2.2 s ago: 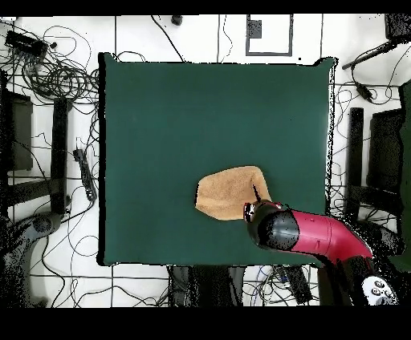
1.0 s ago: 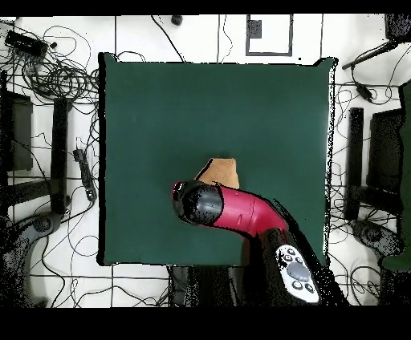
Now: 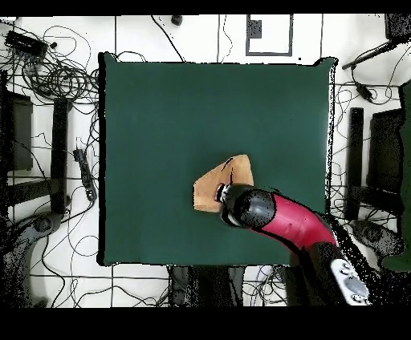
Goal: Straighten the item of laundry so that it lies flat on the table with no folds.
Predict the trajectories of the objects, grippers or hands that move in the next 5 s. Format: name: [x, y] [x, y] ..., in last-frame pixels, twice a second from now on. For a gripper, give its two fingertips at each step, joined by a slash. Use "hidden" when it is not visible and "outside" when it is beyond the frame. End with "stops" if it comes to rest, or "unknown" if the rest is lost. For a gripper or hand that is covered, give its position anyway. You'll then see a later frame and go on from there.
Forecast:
orange towel: [225, 187] [245, 196] [256, 203] stops
gripper: [231, 195]/[231, 195] [275, 212]/[275, 212] [289, 224]/[289, 224] stops

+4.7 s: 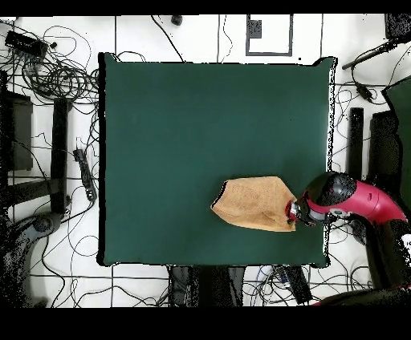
orange towel: [257, 204] [257, 204] [258, 205] [259, 206] [261, 208] [263, 217] [265, 224] [271, 229] [275, 232] [281, 232] [283, 225]
gripper: [289, 222]/[289, 222] [290, 222]/[290, 222] [291, 223]/[291, 223] [292, 224]/[292, 224] [292, 228]/[292, 228] [290, 251]/[290, 251] [296, 263]/[296, 263] [309, 262]/[309, 262] [311, 265]/[311, 265] [317, 263]/[317, 263] [319, 248]/[319, 248]

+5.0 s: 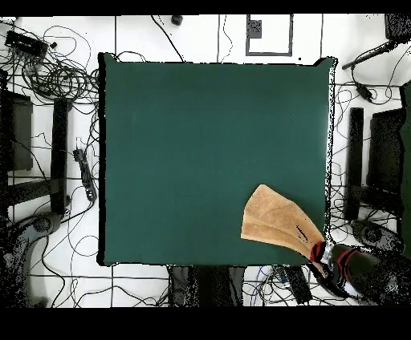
orange towel: [283, 225] [283, 216] [284, 211] [287, 207] [291, 201] [294, 192] [294, 185] [293, 178] [294, 176] [294, 173] [292, 169]
gripper: [319, 248]/[319, 248] [310, 214]/[310, 214] [299, 191]/[299, 191] [297, 178]/[297, 178] [298, 164]/[298, 164] [295, 154]/[295, 154] [293, 146]/[293, 146] [291, 140]/[291, 140] [292, 138]/[292, 138] [296, 133]/[296, 133] [291, 130]/[291, 130]

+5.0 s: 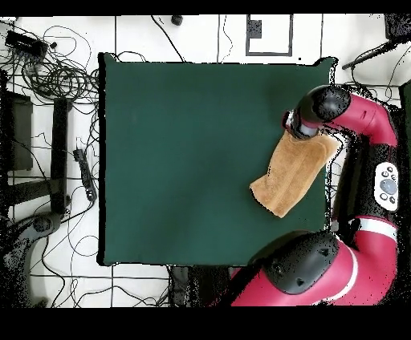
orange towel: [292, 169] [291, 169] [300, 173] [314, 172] [317, 172] [315, 170] [310, 168] [303, 165] [298, 164] [296, 163] [292, 163]
gripper: [290, 130]/[290, 130] [288, 130]/[288, 130] [319, 139]/[319, 139] [358, 161]/[358, 161] [357, 162]/[357, 162] [343, 157]/[343, 157] [322, 142]/[322, 142] [302, 130]/[302, 130] [292, 127]/[292, 127] [289, 128]/[289, 128] [279, 128]/[279, 128]

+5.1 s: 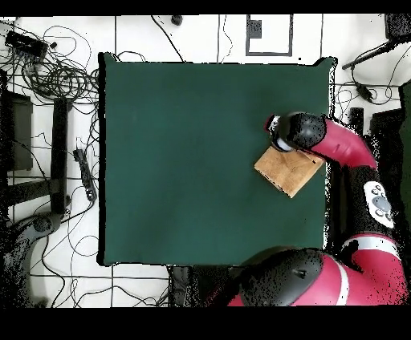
orange towel: [290, 162] [283, 160] [279, 158] [274, 155] [266, 151] [256, 145] [250, 142] [249, 141] [244, 139] [239, 137] [237, 137]
gripper: [276, 128]/[276, 128] [257, 127]/[257, 127] [249, 130]/[249, 130] [241, 132]/[241, 132] [231, 133]/[231, 133] [217, 133]/[217, 133] [211, 132]/[211, 132] [210, 130]/[210, 130] [199, 130]/[199, 130] [191, 130]/[191, 130] [190, 128]/[190, 128]

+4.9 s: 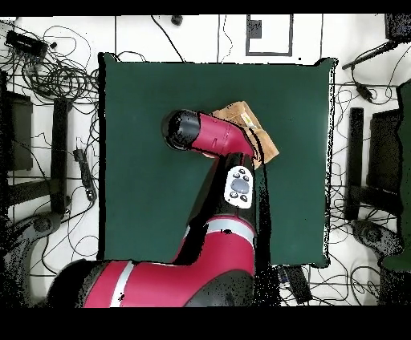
orange towel: [237, 137] [236, 137] [241, 135] [255, 137] [266, 144] [267, 144] [268, 145] [273, 149] [281, 156] [282, 157] [284, 156]
gripper: [191, 129]/[191, 129] [189, 129]/[189, 129] [196, 123]/[196, 123] [220, 116]/[220, 116] [236, 117]/[236, 117] [236, 117]/[236, 117] [237, 117]/[237, 117] [243, 120]/[243, 120] [254, 129]/[254, 129] [256, 130]/[256, 130] [267, 132]/[267, 132]

